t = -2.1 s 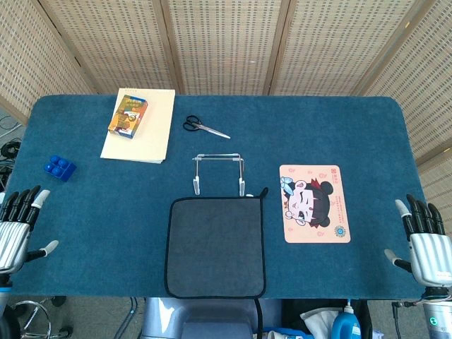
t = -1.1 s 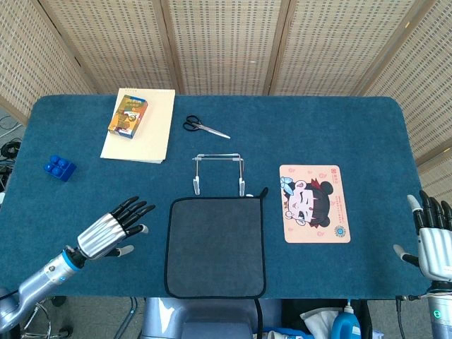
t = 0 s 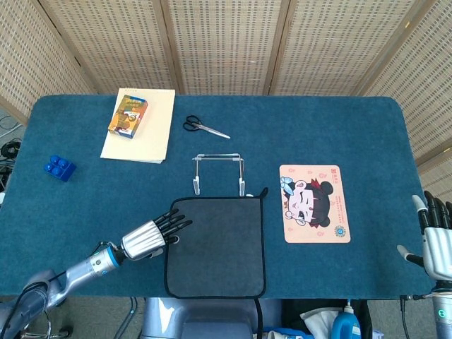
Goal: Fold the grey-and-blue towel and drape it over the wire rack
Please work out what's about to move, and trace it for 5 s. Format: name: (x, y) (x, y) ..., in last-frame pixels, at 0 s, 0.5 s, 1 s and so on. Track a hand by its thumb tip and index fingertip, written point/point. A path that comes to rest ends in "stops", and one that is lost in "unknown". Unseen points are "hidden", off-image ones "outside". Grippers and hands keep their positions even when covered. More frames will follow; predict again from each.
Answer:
grey-and-blue towel: (215, 247) (215, 247) (215, 247) (215, 247) (215, 247) (216, 247) (216, 247) (214, 247) (185, 239) (150, 230) (148, 229)
left robot hand: (162, 251)/(176, 242) (162, 248)/(175, 238) (165, 246)/(176, 237) (168, 245)/(178, 237) (170, 244)/(180, 237) (173, 242)/(181, 236) (172, 240)/(179, 236) (169, 239)/(175, 235) (137, 229)/(143, 224) (102, 220)/(107, 215) (110, 216)/(115, 213)
right robot hand: (398, 246)/(414, 196) (399, 246)/(414, 196) (399, 246)/(415, 196) (399, 247)/(415, 196) (398, 247)/(415, 197) (399, 248)/(415, 197) (399, 248)/(414, 198) (398, 249)/(414, 198) (395, 251)/(409, 200) stops

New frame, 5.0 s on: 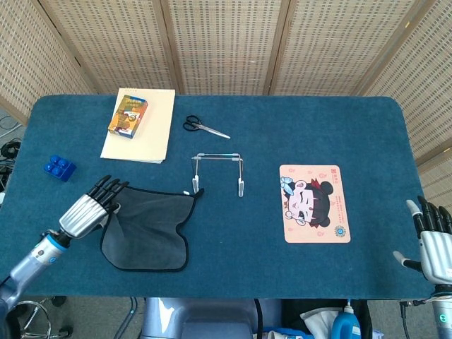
grey-and-blue towel: (148, 229) (158, 232) (165, 232) stops
left robot hand: (110, 216)/(115, 213) (162, 231)/(167, 228) (185, 238)/(190, 235) (182, 232)/(192, 225) (152, 231)/(176, 209) (128, 241)/(142, 230) (144, 249)/(155, 242) (156, 255)/(165, 251) (179, 261)/(192, 256) (172, 250)/(196, 232) (152, 207)/(164, 181)

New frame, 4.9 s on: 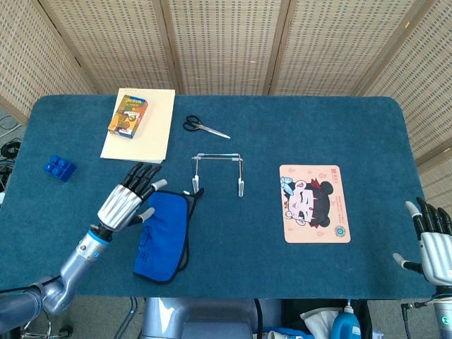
grey-and-blue towel: (164, 235) (164, 235) (164, 235) (164, 235) (164, 235) (164, 235) (164, 238) (164, 238) (163, 230) (160, 213) (163, 199)
left robot hand: (153, 210)/(166, 182) (148, 198)/(154, 179) (154, 199)/(159, 183) (156, 198)/(160, 187) (156, 198)/(161, 189) (156, 199)/(161, 191) (154, 204)/(155, 197) (153, 202)/(155, 196) (146, 191)/(148, 184) (139, 180)/(142, 173) (140, 183)/(143, 175)

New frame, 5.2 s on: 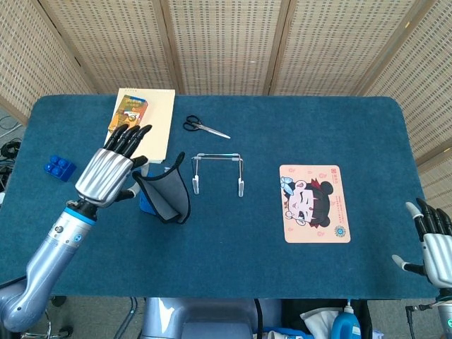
grey-and-blue towel: (164, 194) (189, 208) (213, 189) (215, 126) (219, 108) (234, 134) (224, 147) (213, 155) (211, 164) (211, 173) (211, 174)
left robot hand: (140, 184)/(144, 175) (165, 194)/(171, 186) (192, 176)/(198, 166) (191, 93)/(194, 78) (206, 82)/(209, 69) (215, 112)/(218, 100) (198, 133)/(201, 122) (185, 151)/(189, 139) (179, 172)/(186, 156) (175, 192)/(184, 172) (158, 197)/(174, 148)
right robot hand: (393, 256)/(407, 203) (393, 256)/(408, 203) (398, 254)/(415, 201) (402, 250)/(419, 199) (407, 247)/(425, 197) (407, 247)/(426, 197) (405, 249)/(423, 198) (404, 249)/(421, 198) (403, 249)/(420, 199) stops

